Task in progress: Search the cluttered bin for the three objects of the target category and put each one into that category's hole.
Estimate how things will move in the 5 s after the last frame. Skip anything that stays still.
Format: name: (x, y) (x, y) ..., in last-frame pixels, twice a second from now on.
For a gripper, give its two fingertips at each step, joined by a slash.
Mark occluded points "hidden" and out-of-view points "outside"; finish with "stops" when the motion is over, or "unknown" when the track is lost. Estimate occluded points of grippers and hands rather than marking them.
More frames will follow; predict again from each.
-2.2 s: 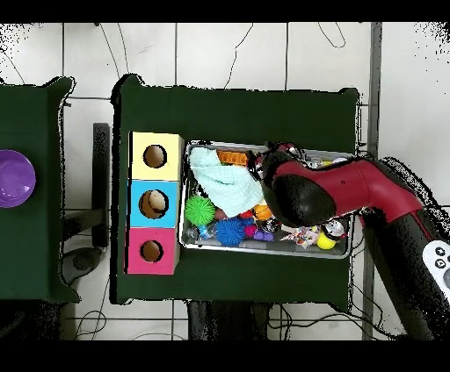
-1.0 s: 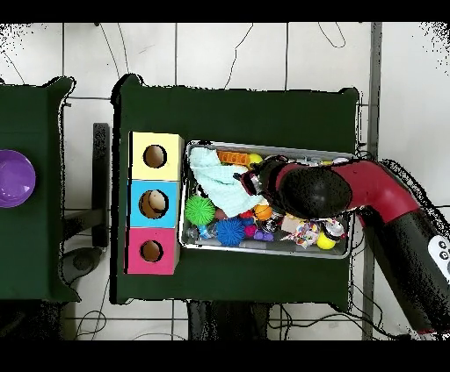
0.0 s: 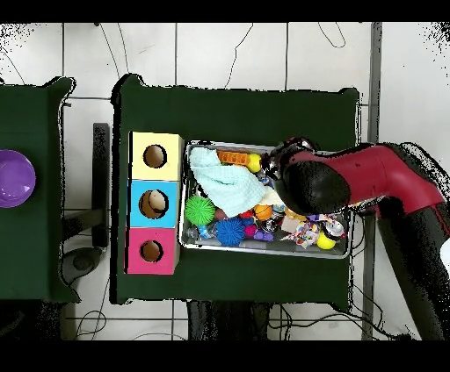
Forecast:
gripper: (274, 152)/(288, 142) (287, 134)/(301, 124) (298, 125)/(312, 115) (301, 128)/(315, 118) (297, 142)/(310, 133) (296, 151)/(308, 143) (296, 151)/(308, 143) (293, 152)/(305, 143) (299, 149)/(310, 140) (306, 144)/(317, 134) (310, 156)/(320, 145)

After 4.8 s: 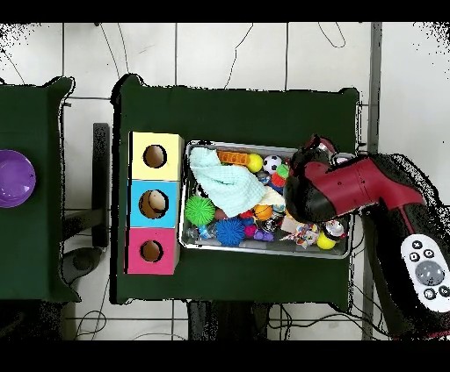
gripper: (308, 147)/(319, 137) (312, 160)/(322, 149) (318, 179)/(328, 169) (319, 195)/(328, 186) (317, 196)/(327, 188) (317, 196)/(327, 188) (316, 193)/(326, 185) (312, 189)/(321, 180) (307, 189)/(316, 180) (310, 191)/(319, 182) (311, 192)/(320, 184)

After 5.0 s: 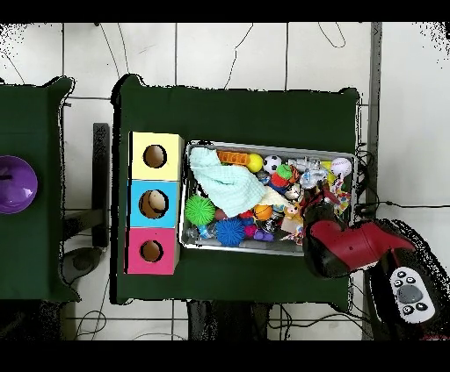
purple bowl: (9, 185) (12, 185) (13, 185) (14, 189) (5, 202) hidden hidden hidden hidden hidden hidden
gripper: (311, 192)/(320, 183) (315, 195)/(325, 187) (314, 196)/(324, 187) (314, 196)/(323, 187) (314, 204)/(324, 196) (315, 204)/(325, 196) (313, 195)/(324, 188) (310, 192)/(320, 184) (306, 189)/(316, 181) stops

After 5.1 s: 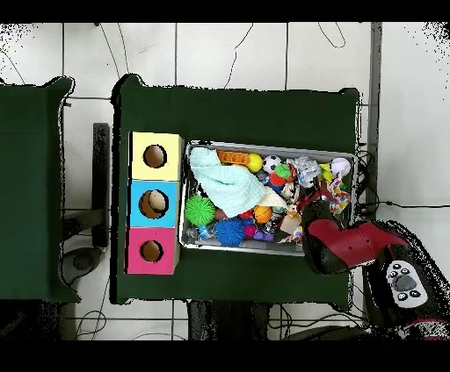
crushed clear plastic bottle: (307, 172) (309, 172) (309, 172) (309, 172) (309, 172) (310, 172) (315, 171) (319, 163) (319, 164) (322, 161) (323, 160)
gripper: (306, 188)/(315, 180) (308, 186)/(317, 177) (308, 185)/(317, 177) (308, 185)/(317, 177) (308, 185)/(317, 177) (308, 185)/(317, 177) (312, 180)/(312, 180) (317, 171)/(317, 171) (317, 169)/(317, 169) (314, 171)/(323, 163) (314, 171)/(323, 163)

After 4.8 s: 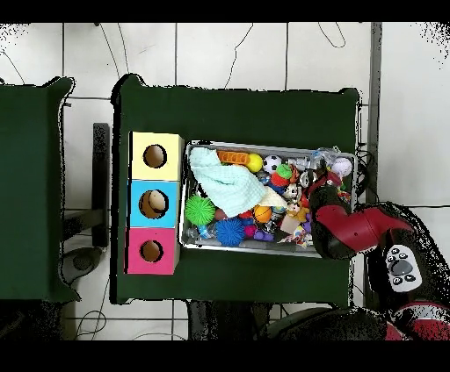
crushed clear plastic bottle: (323, 160) (324, 160) (325, 161) (324, 164) (321, 169) (321, 170) (322, 170) (322, 171) (315, 175) (305, 181) (286, 197)
gripper: (314, 171)/(323, 163) (315, 170)/(323, 162) (315, 171)/(326, 164) (319, 172)/(332, 168) (318, 170)/(331, 167) (317, 169)/(329, 167) (325, 170)/(327, 170) (325, 170)/(327, 169) (321, 173)/(324, 173) (307, 178)/(309, 177) (298, 205)/(301, 204)

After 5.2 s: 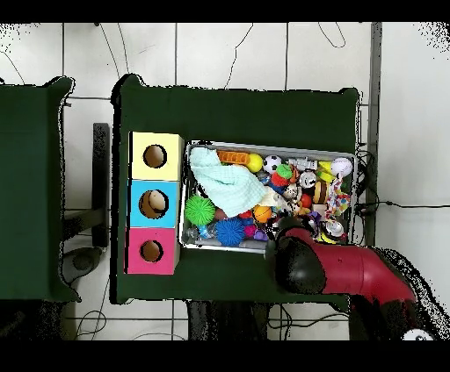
crushed clear plastic bottle: (277, 204) (241, 212) (192, 226) (158, 243) (139, 256) (139, 253) (145, 242) (148, 233) (154, 222) (157, 214) (157, 210)
gripper: (290, 213)/(292, 213) (246, 220)/(249, 219) (201, 232)/(204, 231) (162, 251)/(165, 250) (143, 265)/(146, 264) (147, 261)/(150, 261) (153, 247)/(155, 246) (155, 237)/(157, 237) (160, 226)/(163, 226) (164, 217)/(166, 217) (164, 213)/(166, 213)

